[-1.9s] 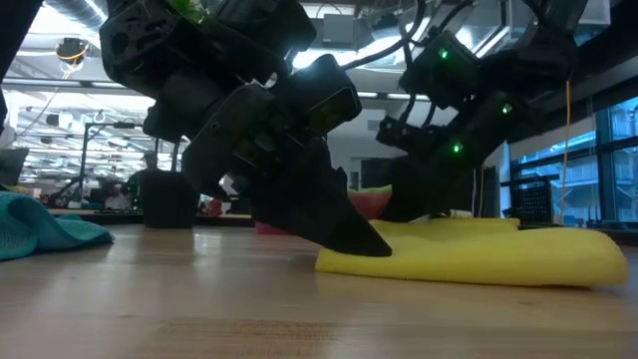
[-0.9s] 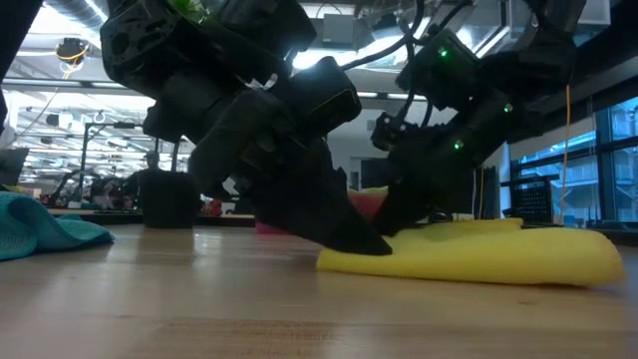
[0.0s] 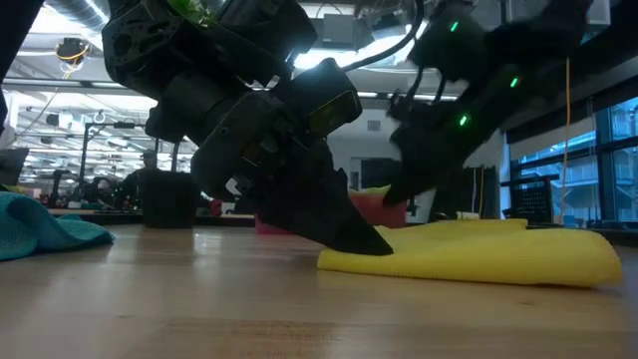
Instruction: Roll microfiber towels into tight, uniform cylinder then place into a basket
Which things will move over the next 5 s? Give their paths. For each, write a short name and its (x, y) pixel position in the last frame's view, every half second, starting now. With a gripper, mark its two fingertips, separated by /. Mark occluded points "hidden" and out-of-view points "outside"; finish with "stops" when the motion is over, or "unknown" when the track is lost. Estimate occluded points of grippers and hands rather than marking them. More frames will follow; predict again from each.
left gripper: (392, 252)/(387, 246) (402, 223)/(399, 216) (403, 164)/(400, 155) (403, 104)/(400, 94) outside outside outside outside outside (310, 15)/(306, 10) (315, 35)/(311, 30)
right gripper: (388, 204)/(383, 200) (411, 121)/(406, 116) (427, 133)/(422, 127) (443, 144)/(438, 139) (445, 140)/(440, 133) (466, 164)/(445, 152) (496, 203)/(455, 184) (551, 238)/(485, 213) (618, 270)/(525, 239) (626, 280)/(544, 241) (619, 292)/(552, 248)

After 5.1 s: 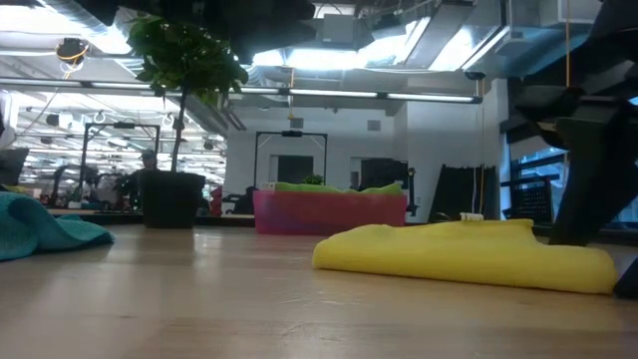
yellow microfiber towel: (466, 254) (452, 252) (462, 241) (475, 226) (473, 221) (441, 220) (456, 208) (463, 218) (458, 229) (468, 236) (478, 240)
left gripper: (315, 36)/(311, 30) (316, 99)/(313, 88) (334, 170)/(350, 146) (382, 243)/(397, 200) (383, 238)/(390, 210) (359, 220)/(355, 206) (369, 182)/(362, 176) (376, 194)/(368, 190) (372, 223)/(364, 217) (383, 244)/(374, 239) (393, 253)/(390, 241)
right gripper: (617, 293)/(553, 249) (568, 282)/(555, 249) (552, 237)/(554, 215) (546, 205)/(558, 189) (543, 193)/(555, 182) (536, 198)/(546, 186) (506, 140)/(501, 127) (531, 175)/(509, 160) (514, 180)/(496, 172) (484, 188)/(475, 182) (478, 206)/(470, 200)

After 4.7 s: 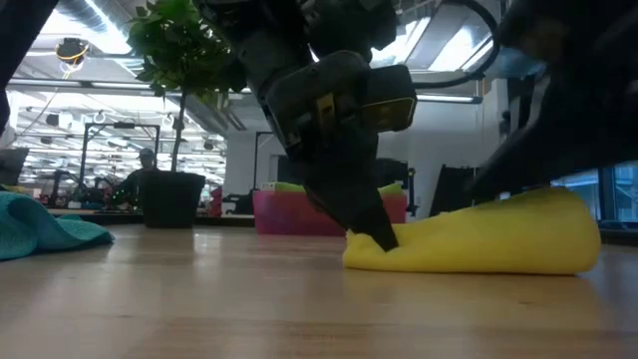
yellow microfiber towel: (478, 238) (478, 242) (478, 245) (478, 247) (476, 247) (471, 237) (485, 231) (487, 239) (495, 242) (495, 246) (490, 243)
left gripper: (394, 248)/(384, 243) (393, 257)/(395, 239) (392, 265)/(406, 234) (393, 271)/(414, 232) (403, 265)/(412, 239) (402, 241)/(401, 225) (409, 213)/(380, 214) (410, 224)/(343, 236) (419, 237)/(342, 246) (432, 237)/(346, 249) (446, 196)/(411, 199)
right gripper: (477, 196)/(468, 189) (479, 213)/(471, 207) (482, 229)/(475, 224) (484, 242)/(478, 237) (481, 239)/(476, 235) (488, 192)/(482, 186) (507, 139)/(501, 129) (506, 147)/(500, 137) (503, 167)/(495, 158) (474, 238)/(466, 229) (474, 246)/(465, 237)

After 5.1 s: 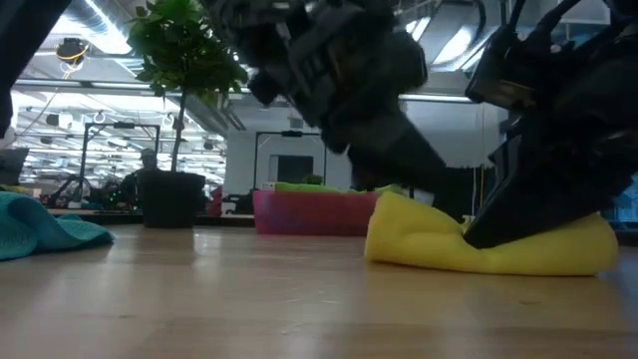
yellow microfiber towel: (489, 242) (489, 243) (489, 245) (492, 245) (493, 238) (494, 230) (495, 231) (498, 246) stops
left gripper: (449, 187)/(424, 189) (402, 226)/(426, 202) (388, 263)/(411, 225) (394, 257)/(406, 231) (391, 233)/(380, 220) (388, 208)/(354, 209) (387, 202)/(337, 210) (390, 224)/(335, 229) (400, 223)/(355, 224) (406, 191)/(404, 188) (393, 223)/(423, 191)
right gripper: (475, 247)/(465, 238) (474, 247)/(464, 238) (464, 247)/(454, 239) (460, 247)/(451, 239) (486, 209)/(471, 199) (512, 171)/(492, 160) (524, 168)/(503, 156) (514, 216)/(499, 208) (514, 245)/(499, 236) (513, 245)/(499, 237) (508, 245)/(494, 237)

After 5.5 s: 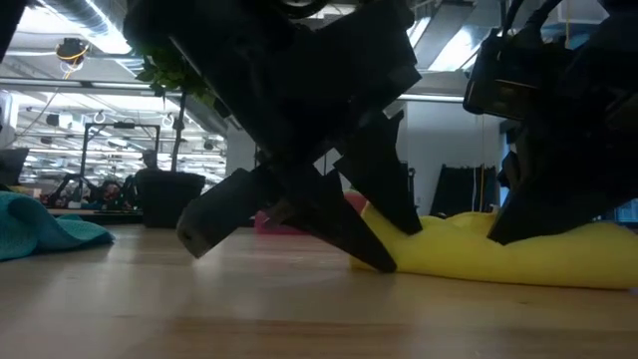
yellow microfiber towel: (499, 251) (494, 249) (506, 234) (515, 221) (500, 226) (485, 231) (499, 236) (500, 238) (491, 236) (486, 233) (480, 234)
left gripper: (393, 270)/(418, 232) (399, 257)/(408, 233) (417, 214)/(397, 203) (432, 178)/(385, 177) (420, 195)/(366, 194) (408, 211)/(347, 211) (418, 233)/(355, 235) (422, 223)/(356, 234) (422, 218)/(358, 232) (419, 209)/(369, 223) (417, 177)/(406, 176)
right gripper: (499, 244)/(488, 236) (494, 233)/(486, 228) (515, 192)/(508, 188) (536, 156)/(528, 153) (523, 170)/(513, 163) (509, 184)/(498, 173) (537, 170)/(489, 163) (543, 253)/(503, 212) (529, 248)/(511, 216) (518, 243)/(525, 216) (505, 249)/(514, 221)

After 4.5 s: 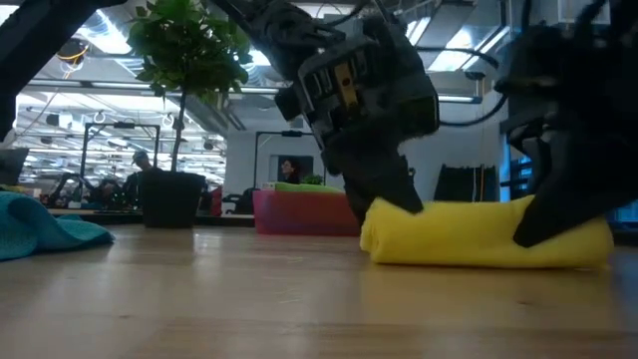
yellow microfiber towel: (486, 233) (480, 234) (484, 231) (485, 231) (485, 231) (486, 233) (487, 234) (469, 231) (451, 229) (442, 228) (445, 228)
left gripper: (419, 211)/(367, 226) (417, 180)/(403, 179) (413, 177)/(427, 163) (419, 200)/(432, 179) (422, 227)/(440, 192) (424, 255)/(441, 214) (431, 255)/(437, 219) (416, 253)/(420, 221) (399, 250)/(405, 219) stops
right gripper: (518, 242)/(525, 215) (506, 249)/(515, 221) (508, 242)/(519, 220) (506, 239)/(517, 219) (503, 237)/(514, 218) (502, 236)/(513, 218) (506, 230)/(510, 209) (519, 208)/(501, 186) (491, 174)/(478, 171) (493, 205)/(458, 201) (496, 227)/(473, 204)

